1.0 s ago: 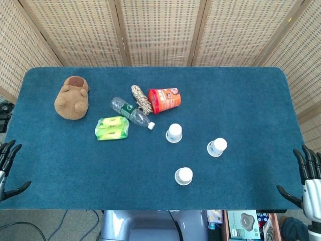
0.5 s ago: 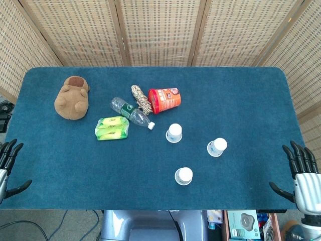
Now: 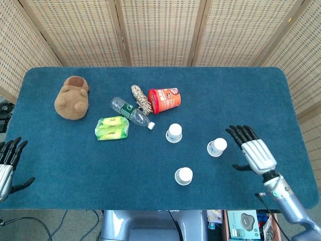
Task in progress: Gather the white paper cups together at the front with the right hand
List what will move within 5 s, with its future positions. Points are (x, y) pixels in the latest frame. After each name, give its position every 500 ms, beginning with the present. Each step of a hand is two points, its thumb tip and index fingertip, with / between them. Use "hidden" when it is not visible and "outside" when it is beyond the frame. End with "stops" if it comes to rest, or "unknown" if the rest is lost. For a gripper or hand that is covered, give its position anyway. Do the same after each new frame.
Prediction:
white paper cup: (217, 148) (217, 148) (216, 147) (216, 152) (220, 172) (209, 176) (203, 175) (201, 173) stops
left robot hand: (35, 178)/(27, 142) (34, 176)/(26, 140) (33, 176)/(26, 139) (34, 177)/(27, 140) (35, 179)/(29, 142) (34, 178)/(26, 141) (33, 178)/(26, 141) (33, 178)/(26, 141) (32, 177)/(25, 140) (32, 176)/(24, 138) (32, 172)/(24, 135)
right robot hand: (233, 166)/(226, 130) (223, 160)/(215, 130) (219, 154)/(213, 134) (220, 158)/(215, 143) (225, 178)/(219, 164) (214, 182)/(206, 168) (208, 182)/(198, 167) (208, 186)/(191, 163) (205, 180)/(188, 154) (193, 156)/(179, 127) (180, 144)/(169, 116)

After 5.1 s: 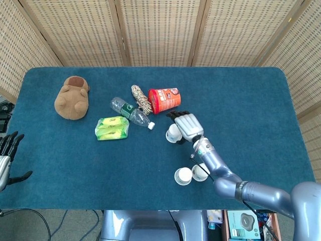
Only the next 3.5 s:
white paper cup: (174, 133) (174, 133) (177, 139) (189, 154) (199, 170) (198, 173) stops
right robot hand: (178, 142)/(167, 115) (174, 141)/(168, 123) (179, 145)/(173, 130) (192, 161)/(184, 146) (202, 178)/(193, 162) (201, 181)/(192, 166) (203, 182)/(191, 164) (213, 181)/(197, 153)

